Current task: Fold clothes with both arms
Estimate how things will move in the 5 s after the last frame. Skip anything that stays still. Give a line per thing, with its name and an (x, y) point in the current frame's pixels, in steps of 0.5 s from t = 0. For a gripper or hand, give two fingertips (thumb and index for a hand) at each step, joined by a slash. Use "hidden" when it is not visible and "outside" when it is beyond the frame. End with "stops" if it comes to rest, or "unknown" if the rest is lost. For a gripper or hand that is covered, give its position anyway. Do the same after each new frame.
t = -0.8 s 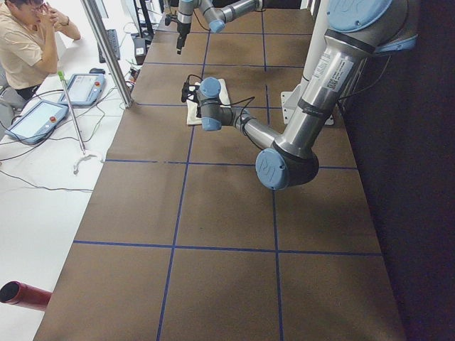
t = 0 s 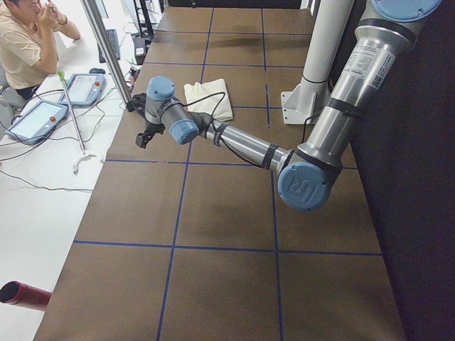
hand on the left: (41, 11)/(46, 4) (39, 13)/(44, 7) (35, 16)/(40, 10) (32, 17)/(37, 11) stops
robot's left gripper: (136, 155)/(154, 142) (134, 199)/(151, 181) (154, 226)/(167, 204) (167, 230)/(179, 207) (169, 230)/(181, 207) (172, 233)/(183, 210) (177, 235)/(188, 212) (178, 237)/(189, 214) stops
robot's right gripper: (197, 4)/outside outside (222, 2)/outside (227, 4)/outside (230, 5)/outside stops

